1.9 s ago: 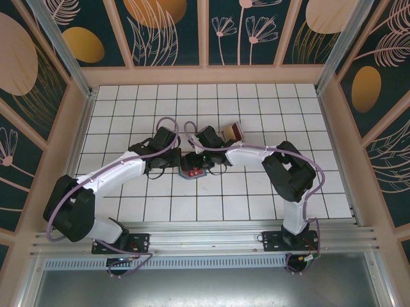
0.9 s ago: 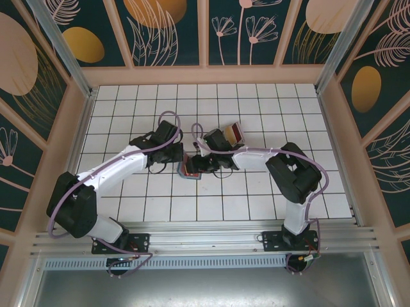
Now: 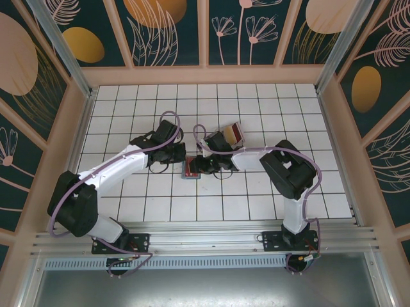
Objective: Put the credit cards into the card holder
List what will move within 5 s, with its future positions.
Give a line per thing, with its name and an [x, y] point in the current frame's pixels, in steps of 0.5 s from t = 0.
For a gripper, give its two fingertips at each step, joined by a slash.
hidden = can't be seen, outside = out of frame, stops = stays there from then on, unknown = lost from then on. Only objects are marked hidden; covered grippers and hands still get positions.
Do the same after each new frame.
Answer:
robot's left gripper: [182, 155]/[182, 155] [185, 156]/[185, 156] [175, 160]/[176, 160] [169, 165]/[180, 162] [171, 163]/[185, 159] [174, 165]/[184, 162] [178, 164]/[180, 163] [175, 165]/[177, 164] stops
robot's right gripper: [190, 170]/[194, 170] [190, 169]/[194, 169] [190, 168]/[194, 169] [188, 167]/[193, 167] [188, 168]/[193, 168] [188, 168]/[192, 168] [188, 168]/[192, 168] [186, 166]/[190, 166] [184, 167]/[188, 167] stops

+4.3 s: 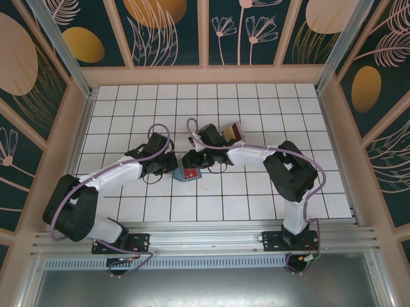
robot's left gripper: [173, 165]/[175, 164] [173, 165]/[175, 164] [173, 165]/[175, 164] [173, 164]/[175, 164] [173, 164]/[175, 164] [173, 164]/[175, 164] [173, 165]/[174, 165] [171, 167]/[173, 166] [168, 174]/[169, 173] [154, 173]/[167, 168] [155, 165]/[165, 160]
robot's right gripper: [183, 165]/[188, 165] [182, 165]/[186, 165] [181, 165]/[186, 165] [180, 166]/[186, 166] [181, 165]/[188, 165] [186, 164]/[193, 163] [181, 164]/[190, 161] [180, 164]/[192, 160] [173, 171]/[184, 168] stops

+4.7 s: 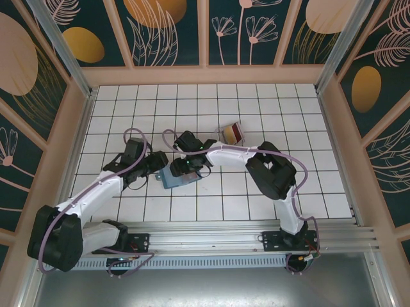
robot's left gripper: [152, 165]/[164, 159] [156, 166]/[166, 161] [163, 153]/[172, 148] [192, 139]/[201, 136] [211, 138]/[220, 135] [213, 144]/[222, 141] stops
robot's right gripper: [175, 172]/[185, 169] [176, 170]/[187, 166] [196, 141]/[208, 139] [239, 124]/[252, 126] [237, 130]/[249, 132] [236, 132]/[248, 133] [237, 130]/[249, 131] [238, 129]/[247, 130] [239, 128]/[246, 129] [241, 127]/[245, 127] [241, 124]/[242, 124]

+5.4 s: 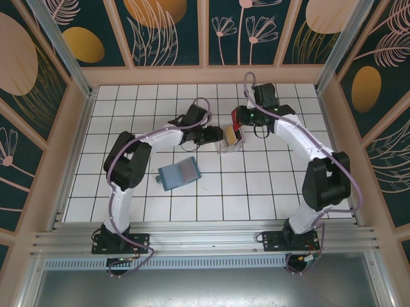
red credit card with black stripe: [237, 119] [207, 146] [186, 168] [185, 171] [183, 171] [180, 172] [180, 171] [182, 169] [184, 167] stops
robot's left gripper: [211, 139]/[221, 137] [181, 143]/[192, 140] [155, 175]/[165, 170] [151, 183]/[159, 179] [152, 183]/[156, 181] [154, 181]/[157, 179] [157, 178]/[159, 177] [158, 177]/[159, 176] stops
robot's right gripper: [238, 117]/[238, 117] [215, 140]/[215, 140] [187, 165]/[188, 165] [187, 169]/[187, 169] [185, 168]/[185, 168] [181, 170]/[181, 170] [182, 169]/[182, 169] [183, 167]/[183, 167] [185, 164]/[185, 164] stops

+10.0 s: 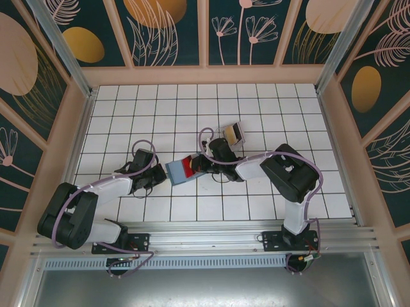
red credit card with black stripe: [190, 166] [188, 168] [186, 168] [185, 168] [186, 168] [183, 169] [177, 171] stops
robot's left gripper: [163, 176]/[164, 176] [163, 176]/[164, 176] [163, 176]/[164, 176] [163, 176]/[163, 176] [163, 176]/[163, 176] [163, 176]/[164, 176] [163, 176]/[164, 175] [163, 176]/[163, 176] [158, 177]/[165, 174] [158, 150]/[166, 148] [163, 165]/[165, 165]
robot's right gripper: [192, 164]/[192, 164] [190, 167]/[190, 167] [184, 164]/[184, 164] [190, 161]/[196, 161] [194, 159]/[194, 159] [191, 163]/[191, 163] [184, 166]/[184, 166] [185, 166]/[185, 166] [197, 155]/[197, 155] [199, 169]/[199, 169] [197, 175]/[198, 175]

